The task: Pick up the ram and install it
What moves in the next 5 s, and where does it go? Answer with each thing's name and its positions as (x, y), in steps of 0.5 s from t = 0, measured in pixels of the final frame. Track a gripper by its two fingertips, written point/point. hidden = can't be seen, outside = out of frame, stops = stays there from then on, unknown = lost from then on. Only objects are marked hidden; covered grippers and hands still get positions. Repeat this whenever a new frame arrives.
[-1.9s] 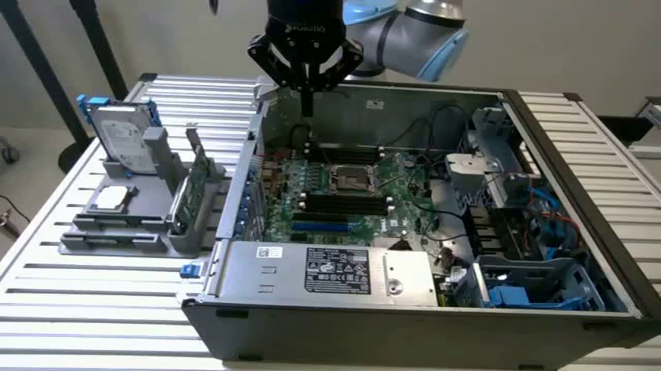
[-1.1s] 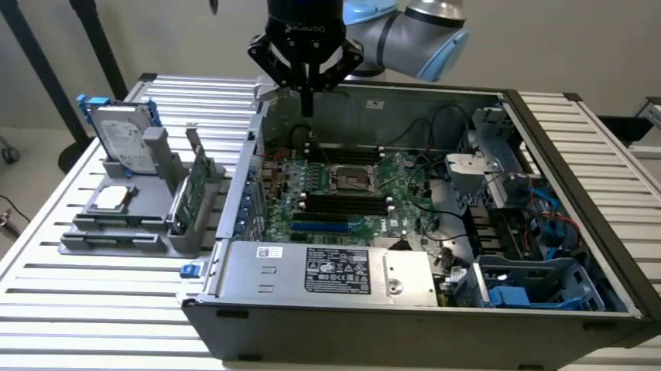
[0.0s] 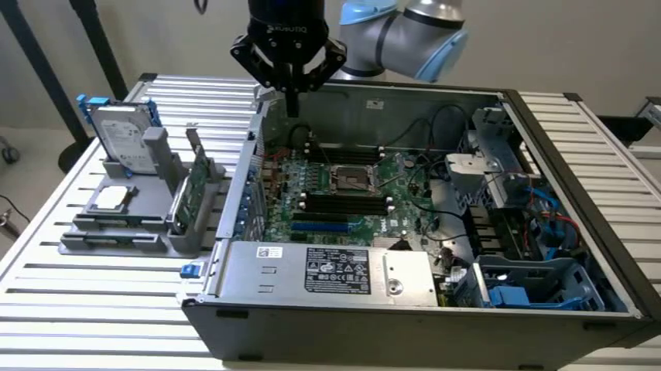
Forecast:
gripper: (289, 114)/(289, 114) (272, 115)/(271, 115) (254, 116)/(254, 116) (237, 118)/(236, 118) (220, 121)/(219, 121) (202, 123)/(202, 123) (185, 126)/(185, 126) (168, 128)/(168, 128) (151, 131)/(151, 131) (134, 133)/(133, 133) (117, 135)/(116, 135)

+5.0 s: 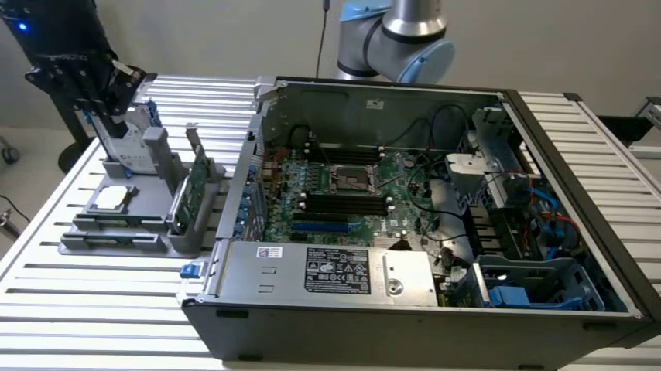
gripper: (117, 135)/(116, 135) (100, 137)/(99, 137) (83, 139)/(83, 139) (69, 141)/(69, 141) (62, 149)/(62, 149) (59, 157)/(58, 157) (64, 160)/(64, 160) (71, 163)/(71, 163) stops

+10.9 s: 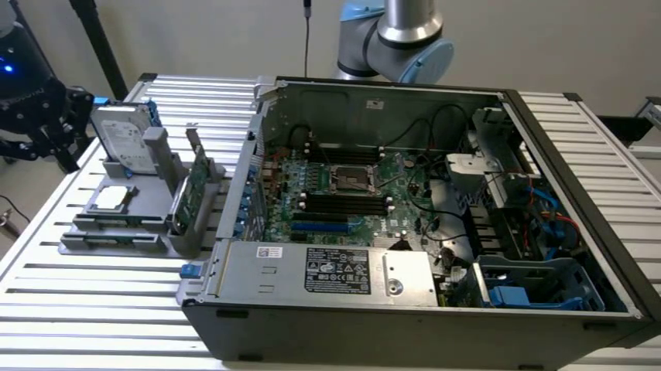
gripper: (69, 170)/(69, 170) (69, 171)/(69, 171) (69, 171)/(69, 172) (69, 172)/(69, 172) (70, 173)/(69, 174) (70, 176)/(70, 176) (69, 184)/(69, 184) (69, 192)/(69, 192) (72, 196)/(72, 197) (76, 201)/(76, 201) (80, 205)/(80, 206)

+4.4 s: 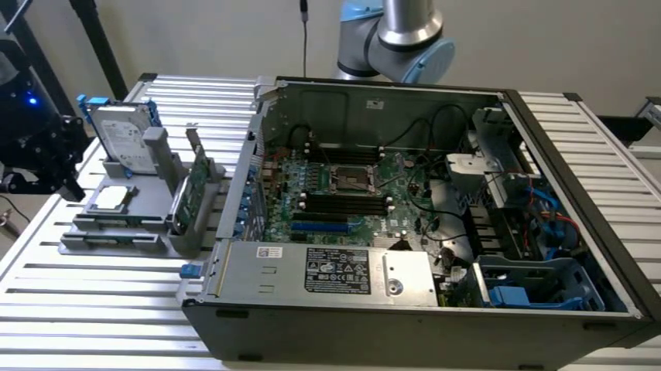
gripper: (75, 200)/(75, 200) (79, 204)/(79, 205) (83, 209)/(82, 209) (87, 211)/(85, 215) (93, 210)/(85, 225) (98, 208)/(84, 234) (101, 213)/(87, 239) (104, 218)/(90, 243) (106, 222)/(93, 247) (110, 225)/(97, 251) (112, 228)/(100, 253)

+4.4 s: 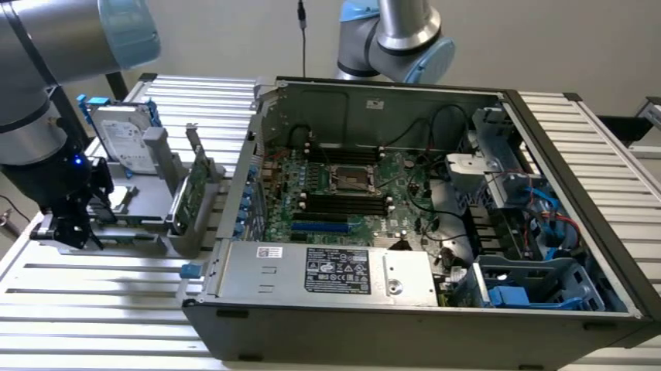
gripper: (109, 225)/(96, 250) (112, 227)/(100, 253) (113, 229)/(101, 254) (114, 229)/(101, 254) (115, 228)/(102, 253) (115, 228)/(103, 253) (116, 228)/(103, 253) (114, 233)/(106, 249) (114, 234)/(107, 247) stops

